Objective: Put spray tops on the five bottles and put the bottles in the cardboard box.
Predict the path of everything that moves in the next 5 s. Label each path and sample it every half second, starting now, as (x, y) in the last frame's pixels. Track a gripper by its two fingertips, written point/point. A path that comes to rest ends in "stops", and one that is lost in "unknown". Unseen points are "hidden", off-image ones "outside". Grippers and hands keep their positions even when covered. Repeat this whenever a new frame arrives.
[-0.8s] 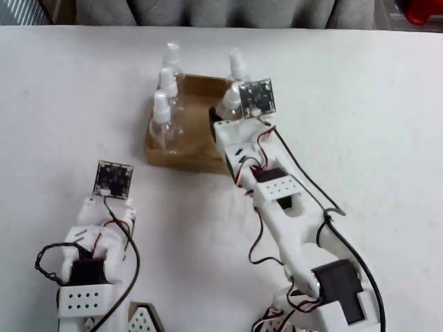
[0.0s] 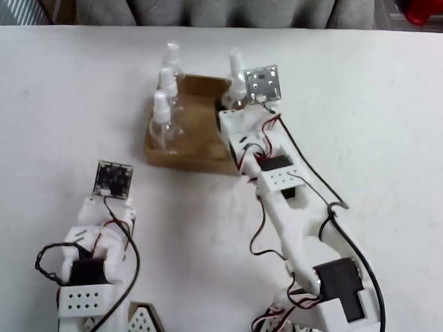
clear spray bottle: (233, 108) (232, 114) (233, 116) (234, 118) (235, 119) (236, 121) (237, 122) stops
right gripper: (218, 100)/(248, 99) (216, 112)/(246, 109) (216, 114)/(247, 111) (217, 115)/(249, 111) (219, 116)/(250, 112) (221, 116)/(252, 113) (222, 118)/(262, 111) (220, 122)/(266, 114) (223, 137)/(269, 127) (232, 155)/(277, 142) (257, 168)/(299, 160)

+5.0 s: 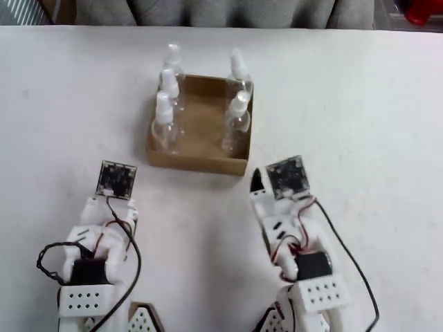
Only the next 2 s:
left gripper: (109, 207)/(118, 208) (109, 207)/(118, 208) (111, 213)/(120, 214) (113, 220)/(122, 222) (115, 228)/(124, 229)
right gripper: (257, 168)/(299, 160) (285, 185)/(317, 185) (283, 215)/(303, 214) (283, 222)/(302, 220) (283, 228)/(301, 226)

